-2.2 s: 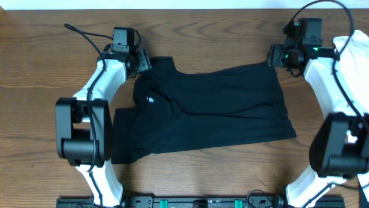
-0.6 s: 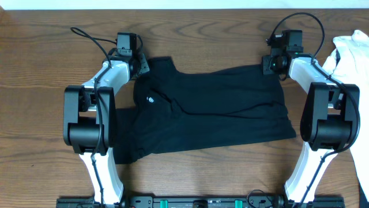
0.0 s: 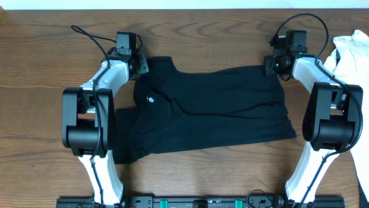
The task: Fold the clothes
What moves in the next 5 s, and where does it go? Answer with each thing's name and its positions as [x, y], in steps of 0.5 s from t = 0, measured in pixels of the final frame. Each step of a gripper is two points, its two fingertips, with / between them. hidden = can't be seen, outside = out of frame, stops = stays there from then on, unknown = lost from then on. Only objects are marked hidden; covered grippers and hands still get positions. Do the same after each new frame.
black t-shirt: [202, 110] [201, 116] [200, 121] [198, 125] [196, 128] stops
robot's left gripper: [142, 60]/[142, 59] [134, 56]/[134, 56] [135, 94]/[135, 94] [127, 119]/[128, 119] [127, 139]/[128, 138] [129, 144]/[129, 143] [127, 145]/[130, 144] [112, 134]/[139, 126] [130, 115]/[149, 110] [140, 117]/[157, 113] [140, 117]/[157, 113]
robot's right gripper: [269, 66]/[269, 66] [273, 62]/[273, 62] [283, 91]/[283, 91] [280, 117]/[280, 117] [280, 127]/[280, 127] [279, 128]/[279, 128] [276, 130]/[281, 132] [271, 114]/[292, 120] [256, 109]/[257, 109] [228, 128]/[228, 128] [231, 143]/[231, 143]

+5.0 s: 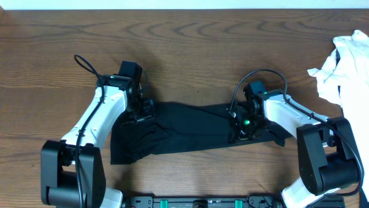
robot's left gripper: [140, 117]/[157, 113] [140, 117]/[157, 113] [139, 117]/[157, 113] [141, 118]/[155, 115] [162, 106]/[175, 105] [174, 119]/[186, 119] [174, 129]/[184, 129] [172, 128]/[184, 128] [169, 127]/[185, 128] [164, 126]/[186, 127] [164, 126]/[186, 127]
robot's right gripper: [231, 143]/[231, 143] [238, 134]/[238, 134] [259, 135]/[259, 135] [263, 128]/[263, 128] [260, 112]/[260, 112] [258, 117]/[258, 117] [261, 111]/[261, 111] [259, 106]/[260, 106] [262, 102]/[266, 102] [281, 107]/[286, 108] [277, 104]/[280, 105]

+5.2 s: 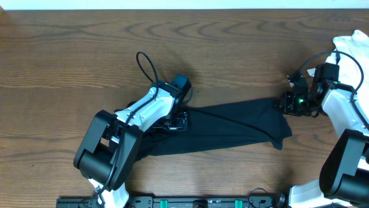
robot's left gripper: [164, 126]/[186, 127] [164, 126]/[186, 127] [164, 126]/[187, 127] [166, 126]/[186, 127] [165, 126]/[186, 127] [165, 126]/[186, 127] [165, 126]/[186, 127] [165, 126]/[186, 127] [166, 126]/[187, 126] [165, 127]/[186, 127] [176, 107]/[190, 108]
robot's right gripper: [275, 106]/[279, 107] [276, 109]/[280, 110] [277, 106]/[277, 106] [278, 101]/[278, 101] [273, 104]/[282, 106] [271, 110]/[277, 111] [274, 107]/[274, 107] [283, 102]/[283, 102] [289, 99]/[290, 100] [277, 94]/[294, 99] [269, 106]/[273, 107]

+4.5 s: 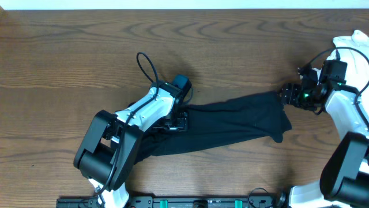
black t-shirt: [199, 127] [199, 127] [199, 127] [199, 127] [199, 127] [214, 124] [218, 123] [216, 123] [214, 123] stops
robot's left gripper: [166, 126]/[186, 127] [175, 108]/[190, 108] [176, 115]/[182, 115] [154, 110]/[168, 109] [133, 105]/[148, 102] stops
robot's right gripper: [278, 95]/[295, 99] [269, 104]/[273, 105] [272, 119]/[278, 120] [279, 102]/[294, 106] [274, 106]/[285, 108] [288, 107]/[288, 107] [323, 96]/[323, 96] [302, 88]/[302, 88] [255, 101]/[255, 101] [233, 103]/[233, 103] [217, 102]/[229, 104]

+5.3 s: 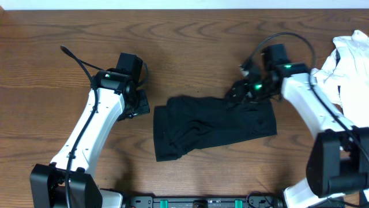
robot's right gripper: [228, 98]/[239, 100] [260, 105]/[260, 105] [255, 116]/[255, 116] [234, 117]/[235, 118] [233, 100]/[235, 100] [225, 117]/[238, 113] [232, 119]/[232, 119] [221, 133]/[224, 131] [222, 115]/[229, 112] [222, 104]/[234, 102] [219, 101]/[219, 101]

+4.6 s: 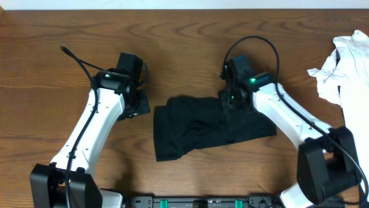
black t-shirt: [212, 122] [212, 122] [212, 122] [212, 122] [212, 122] [212, 122] [212, 122] [221, 121] [251, 113] [253, 111] [239, 120]
robot's right gripper: [221, 105]/[232, 103] [218, 99]/[218, 99] [226, 93]/[234, 93] [282, 90]/[296, 94] [274, 104]/[287, 108] [266, 110]/[275, 115] [266, 113]/[268, 113] [278, 106]/[278, 106] [308, 87]/[308, 87] [279, 79]/[279, 79] [225, 109]/[225, 109]

